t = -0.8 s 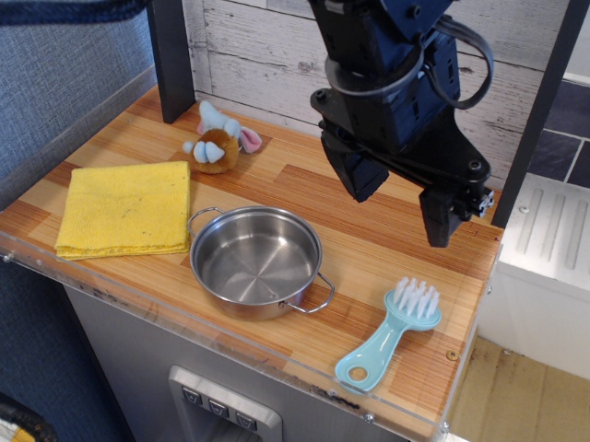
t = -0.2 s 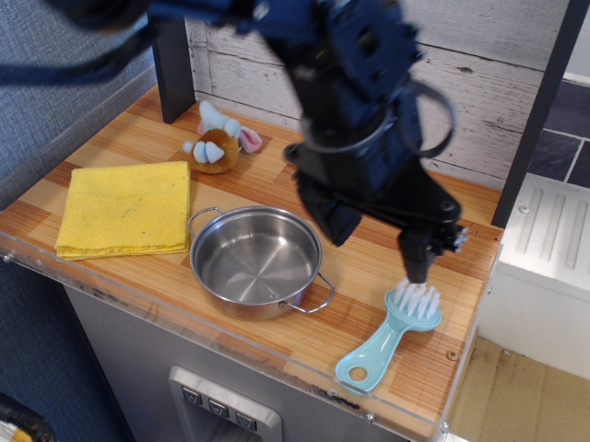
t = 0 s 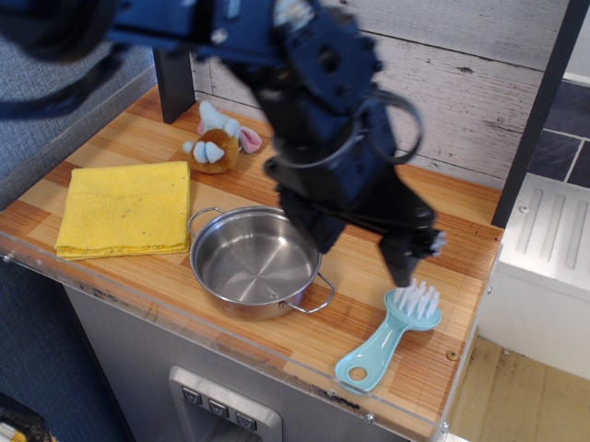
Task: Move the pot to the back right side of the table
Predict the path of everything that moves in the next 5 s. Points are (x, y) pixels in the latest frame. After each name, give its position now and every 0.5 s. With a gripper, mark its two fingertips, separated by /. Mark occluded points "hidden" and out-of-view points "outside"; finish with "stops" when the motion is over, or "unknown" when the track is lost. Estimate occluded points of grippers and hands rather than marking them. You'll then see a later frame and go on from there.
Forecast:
steel pot with two handles: (257, 262) (257, 262) (257, 262) (257, 262) (256, 262) (251, 259) (245, 255) (295, 207) (366, 201) (379, 194) (387, 190)
black robot gripper: (324, 252)/(403, 286) (285, 262)/(362, 284) (279, 255)/(354, 268) (276, 268)/(349, 276) (295, 284)/(332, 288) (293, 272)/(321, 276) (291, 260)/(311, 263) (338, 209)/(356, 214) (408, 210)/(426, 215) (417, 216)/(437, 224) (415, 220)/(450, 237)

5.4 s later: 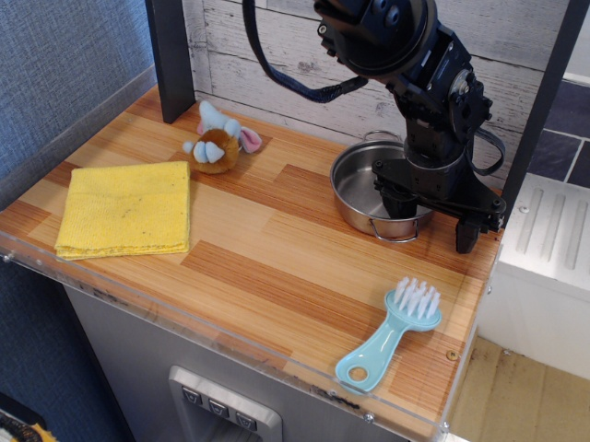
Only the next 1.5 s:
black robot gripper: (399, 222)/(464, 252) (388, 217)/(455, 248) (385, 192)/(454, 219) (382, 157)/(457, 187)

